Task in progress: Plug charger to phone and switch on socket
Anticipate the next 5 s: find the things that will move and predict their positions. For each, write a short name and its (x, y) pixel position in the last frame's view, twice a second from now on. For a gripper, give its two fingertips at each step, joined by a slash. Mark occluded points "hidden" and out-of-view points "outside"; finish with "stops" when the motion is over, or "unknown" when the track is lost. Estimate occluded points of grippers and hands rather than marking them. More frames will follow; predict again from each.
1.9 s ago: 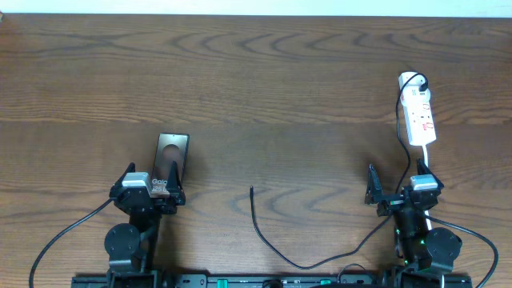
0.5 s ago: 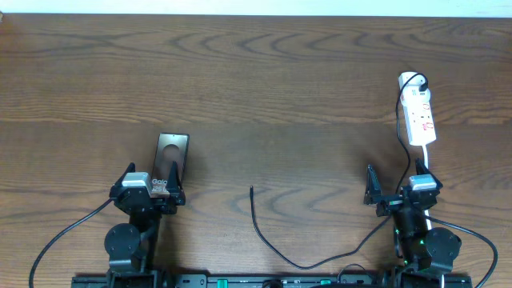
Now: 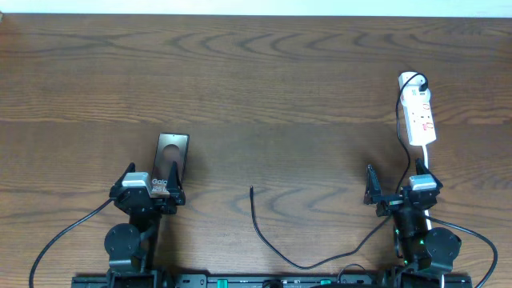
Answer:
robot's left gripper: (136, 164)/(174, 164) (136, 164)/(174, 164) (136, 164)/(174, 164) (134, 161)/(173, 161) (124, 123)/(165, 120) (139, 136)/(176, 130) (145, 138)/(173, 134) (144, 154)/(183, 150) (147, 155)/(185, 154) (152, 150)/(190, 151) (153, 157)/(190, 159)

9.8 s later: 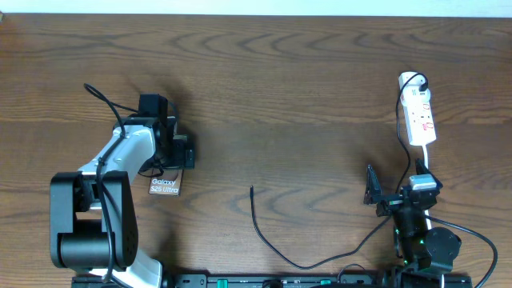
Galaxy smartphone: (169, 164) (169, 164) (170, 165) (171, 165) (171, 165) (171, 165) (171, 165) (171, 164) (170, 162) (181, 158) (204, 154)
robot's left gripper: (154, 165)/(189, 164) (154, 167)/(189, 167) (156, 167)/(188, 167) (157, 168)/(187, 168) (158, 168)/(186, 168) (159, 167)/(185, 168) (159, 167)/(185, 168) (158, 167)/(185, 167) (155, 162)/(182, 162) (167, 160)/(194, 160) (197, 159)/(218, 156)

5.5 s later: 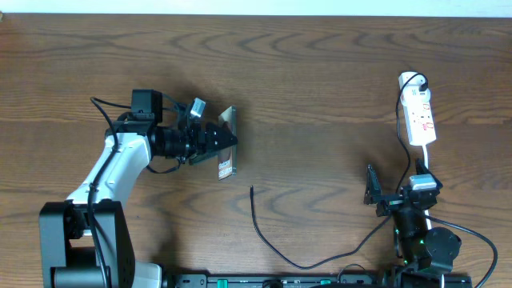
Galaxy smartphone: (227, 143) (235, 130) (237, 123) (237, 120) (237, 115) (237, 114) (237, 113) (237, 112) (237, 112) (236, 109) (236, 104)
robot's left gripper: (223, 148)/(236, 140) (234, 138)/(239, 124) (236, 133)/(239, 118) (236, 128)/(239, 113) (236, 125)/(238, 109) (236, 124)/(238, 109) (236, 122)/(238, 108) (236, 122)/(238, 107) (236, 122)/(238, 107) (236, 120)/(238, 103) (236, 115)/(236, 88)

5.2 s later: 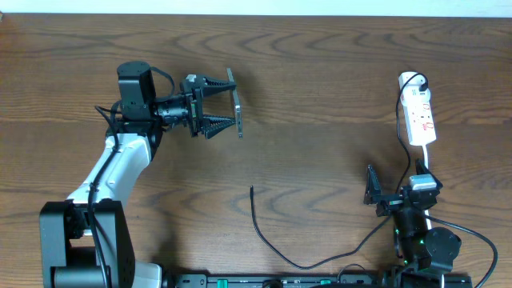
Galaxy smartphone: (235, 102) (235, 102) (235, 102) (235, 102) (235, 102) (235, 102) (235, 102) (235, 99) (234, 91) (233, 85) (229, 79)
robot's left gripper: (236, 116)/(235, 87) (237, 116)/(234, 85) (237, 116)/(234, 85) (237, 116)/(234, 85) (237, 116)/(234, 85) (237, 116)/(234, 85) (237, 116)/(234, 85) (237, 114)/(234, 83) (236, 104)/(233, 75) (235, 98)/(232, 71) (231, 90)/(227, 63)
robot's right gripper: (369, 166)/(413, 161) (369, 166)/(413, 161) (369, 166)/(413, 161) (369, 166)/(413, 161) (369, 166)/(413, 161) (369, 166)/(413, 161) (369, 166)/(413, 161) (369, 166)/(413, 161) (370, 165)/(414, 160) (367, 167)/(408, 161) (369, 139)/(407, 131)

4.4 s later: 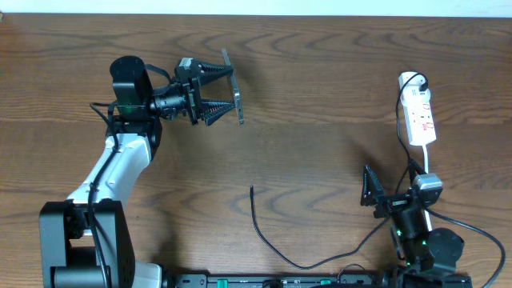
Galaxy smartphone: (234, 86) (230, 81) (223, 72) (229, 75) (242, 81) (253, 84) (263, 87) (274, 93) (279, 96) (282, 97) (284, 98)
robot's left gripper: (235, 99)/(232, 71) (232, 92)/(229, 65) (225, 82)/(221, 55) (230, 88)/(227, 61) (246, 94)/(247, 68) (255, 96)/(258, 70) (265, 100)/(268, 74) (273, 105)/(275, 77) (280, 109)/(282, 81) (283, 111)/(285, 83) (285, 112)/(288, 84)
robot's right gripper: (366, 167)/(406, 161) (370, 148)/(410, 140) (345, 107)/(374, 97) (282, 131)/(304, 108) (283, 128)/(307, 105) (276, 120)/(307, 101) (275, 108)/(309, 93) (275, 107)/(308, 95) (275, 106)/(303, 96) (275, 106)/(292, 100) (280, 105)/(287, 102)

